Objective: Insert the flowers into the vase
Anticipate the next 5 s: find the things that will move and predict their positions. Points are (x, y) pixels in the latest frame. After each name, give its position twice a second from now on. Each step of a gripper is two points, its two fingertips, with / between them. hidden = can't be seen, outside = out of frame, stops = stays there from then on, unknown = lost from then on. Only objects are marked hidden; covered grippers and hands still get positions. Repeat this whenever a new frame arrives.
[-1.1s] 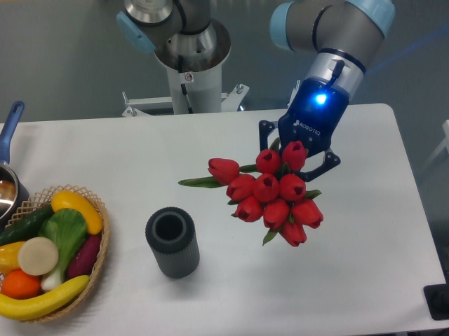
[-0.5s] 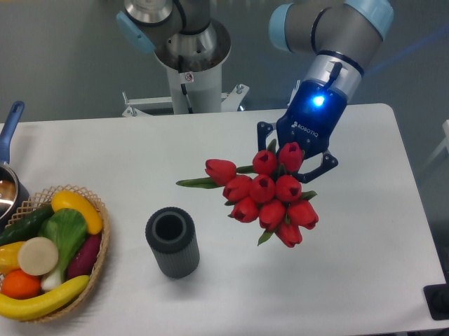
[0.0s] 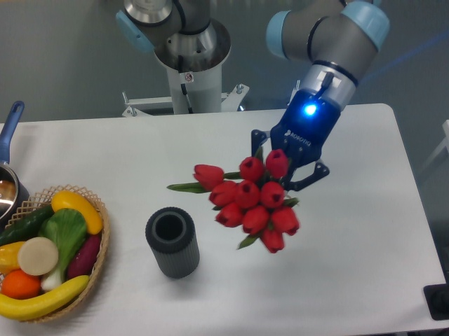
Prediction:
red tulip bouquet: (250, 198) (200, 182) (174, 159) (159, 150) (140, 154) (134, 166) (142, 188) (149, 205) (153, 212) (154, 212) (163, 215)
gripper: (271, 207)/(256, 199) (217, 213)/(205, 203) (192, 191)/(181, 179) (166, 183)/(156, 171) (147, 188)/(138, 175) (147, 202)/(139, 189) (154, 217)/(146, 204) (159, 228)/(151, 215) (161, 233)/(153, 220) (160, 231)/(152, 218) (168, 237)/(154, 216)

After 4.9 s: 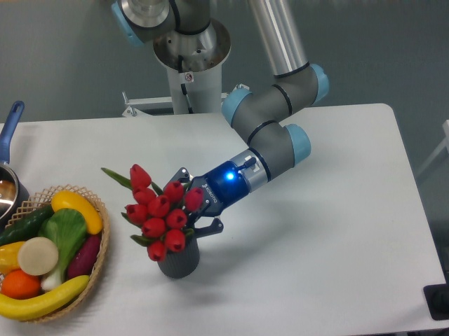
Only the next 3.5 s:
red tulip bouquet: (162, 215) (167, 214) stops
gripper: (167, 237)/(153, 216) (173, 240)/(155, 212) (183, 243)/(157, 205) (185, 244)/(159, 207) (195, 246)/(168, 211) (235, 223)/(204, 195) (305, 173)/(265, 158) (337, 140)/(299, 129)

